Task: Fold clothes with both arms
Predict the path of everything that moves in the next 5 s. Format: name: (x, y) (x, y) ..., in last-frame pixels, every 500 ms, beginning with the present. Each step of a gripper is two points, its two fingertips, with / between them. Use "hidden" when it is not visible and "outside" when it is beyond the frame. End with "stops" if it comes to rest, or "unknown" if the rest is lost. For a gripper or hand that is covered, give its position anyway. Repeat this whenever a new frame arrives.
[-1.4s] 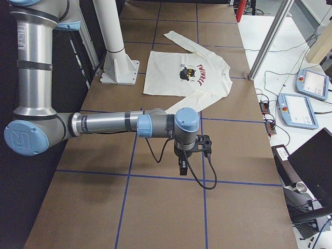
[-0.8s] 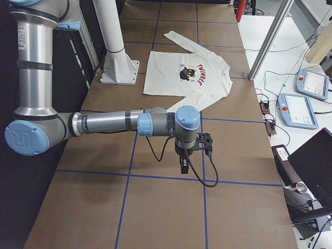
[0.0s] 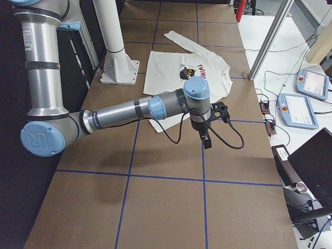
robot's right gripper: (201, 131)/(207, 147) (200, 116)/(205, 132) (187, 112)/(188, 127) (173, 118)/(172, 128) (165, 122)/(163, 130) (160, 126)/(159, 133) (159, 126)/(158, 133) (159, 128)/(157, 134) (159, 129)/(158, 133) (160, 128)/(160, 128) (168, 115)/(168, 115)

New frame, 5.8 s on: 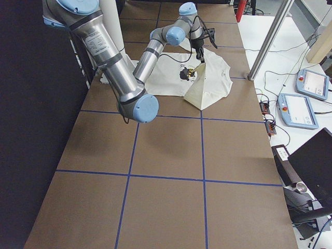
robot's left gripper: outside outside outside outside outside outside outside (194, 8)/(188, 12) (181, 22)/(176, 27) (172, 29)/(166, 34) (169, 32)/(163, 35)
robot's right gripper: (203, 62)/(203, 62) (212, 44)/(212, 44) (207, 48)/(207, 48) (205, 44)/(205, 45) (207, 38)/(206, 42) (217, 33)/(215, 41) (223, 45)/(224, 53) (224, 68)/(228, 78) (216, 93)/(222, 104) (210, 99)/(215, 112) (209, 100)/(214, 113)

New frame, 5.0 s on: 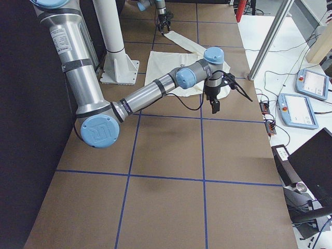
robot's left gripper: (169, 32)/(163, 35) (169, 32)/(164, 35) (168, 33)/(164, 36) (168, 34)/(166, 35) (171, 33)/(171, 33) (187, 28)/(187, 28) (207, 27)/(206, 27) (220, 38)/(219, 39) (209, 65)/(208, 65) (201, 77)/(200, 78) (205, 72)/(201, 79)
robot's right gripper: (209, 100)/(214, 113) (209, 101)/(214, 113) (209, 101)/(214, 113) (209, 101)/(214, 113) (209, 101)/(214, 113) (209, 101)/(214, 113) (209, 101)/(215, 113) (210, 101)/(216, 114) (209, 107)/(215, 120) (209, 109)/(214, 122) (210, 107)/(216, 120)

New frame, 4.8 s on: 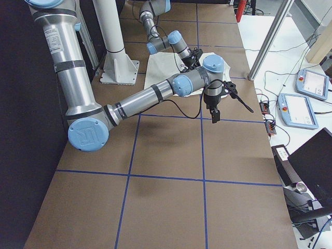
robot's left gripper: (203, 75)/(200, 80) (210, 63)/(205, 69) (216, 44)/(210, 50) (217, 29)/(212, 36) (217, 25)/(210, 31) stops
robot's right gripper: (209, 109)/(215, 122) (209, 99)/(217, 111) (207, 82)/(214, 91) (201, 72)/(207, 79) (200, 71)/(204, 75) (199, 74)/(202, 76) (198, 75)/(201, 76) (197, 76)/(200, 78) (197, 78)/(200, 79) (201, 78)/(201, 78) (211, 79)/(211, 79)

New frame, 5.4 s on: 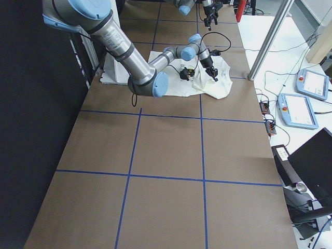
robot's left gripper: (216, 25)/(210, 31) (216, 25)/(210, 31) (212, 26)/(207, 31) (191, 33)/(187, 36) (170, 42)/(169, 45) (157, 47)/(157, 50) (154, 50)/(154, 52) (153, 51)/(154, 53) stops
robot's right gripper: (217, 81)/(217, 81) (216, 80)/(220, 81) (209, 72)/(213, 78) (184, 75)/(184, 84) (160, 76)/(157, 86) (155, 77)/(151, 88) (155, 78)/(151, 89) (155, 79)/(151, 90) (155, 79)/(151, 90) (155, 79)/(151, 90) (151, 87)/(147, 96)

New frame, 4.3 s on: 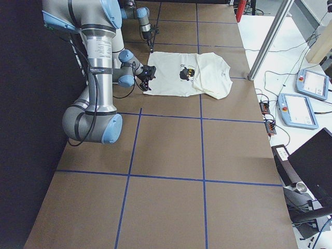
cream long-sleeved printed shirt: (188, 75) (188, 75) (188, 75) (187, 74) (181, 71) (176, 67) (178, 67) (182, 67) (186, 68) (187, 71) (187, 73)
robot's left gripper: (153, 53)/(153, 53) (152, 53)/(152, 53) (152, 53)/(152, 53) (152, 53)/(152, 53) (152, 52)/(152, 52) (146, 37)/(146, 37) (146, 21)/(146, 21) (171, 22)/(171, 22) (188, 27)/(188, 28) (197, 41)/(197, 41) (198, 46)/(198, 46)
robot's right gripper: (155, 79)/(151, 90) (153, 83)/(149, 93) (148, 89)/(144, 96) (146, 91)/(143, 95) (145, 91)/(145, 91) (141, 74)/(141, 74) (144, 63)/(144, 63) (173, 62)/(173, 62) (197, 69)/(197, 69) (206, 79)/(206, 80) (205, 85)/(205, 85)

